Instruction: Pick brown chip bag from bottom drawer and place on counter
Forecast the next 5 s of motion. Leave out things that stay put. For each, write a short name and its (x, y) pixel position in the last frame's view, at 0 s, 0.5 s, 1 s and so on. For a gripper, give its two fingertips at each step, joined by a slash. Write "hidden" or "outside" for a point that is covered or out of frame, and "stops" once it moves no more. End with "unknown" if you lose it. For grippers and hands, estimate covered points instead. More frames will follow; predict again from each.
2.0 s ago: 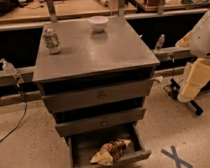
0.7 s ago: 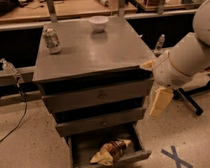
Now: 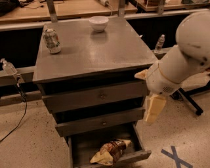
robot gripper: (135, 76)/(148, 122) (128, 98)/(142, 143) (125, 106)/(139, 150) (127, 108)/(139, 150) (124, 110)/(137, 145) (118, 116)/(134, 147) (114, 124)/(132, 153) (113, 126)/(131, 154) (111, 132)/(129, 158) (112, 137)/(127, 159) (112, 137)/(127, 157)

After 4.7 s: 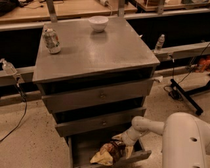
brown chip bag: (110, 152) (110, 152) (110, 152) (109, 152) (107, 151) (105, 151) (103, 151) (102, 152) (103, 153) (104, 154) (106, 154)
robot gripper: (112, 138)/(127, 158) (112, 136)/(127, 157) (113, 135)/(127, 154) (113, 134)/(125, 152) (113, 138)/(121, 150) (113, 141)/(117, 148) (113, 142)/(115, 146) (112, 142)/(115, 145) (113, 141)/(116, 144) (114, 141)/(117, 144) (116, 141)/(119, 145)

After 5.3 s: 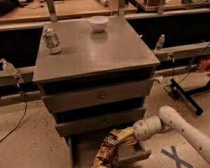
brown chip bag: (108, 153) (110, 145) (112, 137) (115, 127) (114, 107) (113, 87) (115, 75) (112, 66) (112, 58) (113, 52) (113, 49)
robot gripper: (117, 140)/(120, 144) (119, 132)/(122, 135) (121, 124)/(124, 126) (124, 112)/(126, 114) (124, 90)/(126, 92) (123, 71)/(126, 73) (127, 59)/(129, 62) (125, 51)/(127, 55) (122, 42)/(125, 46) (121, 35)/(123, 39) (122, 29)/(123, 35)

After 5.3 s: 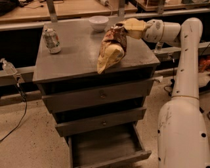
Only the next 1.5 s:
brown chip bag: (114, 47) (111, 51) (113, 52) (113, 52)
robot gripper: (122, 26)/(123, 32) (121, 24)/(122, 34) (126, 14)/(124, 40) (131, 12)/(128, 39)

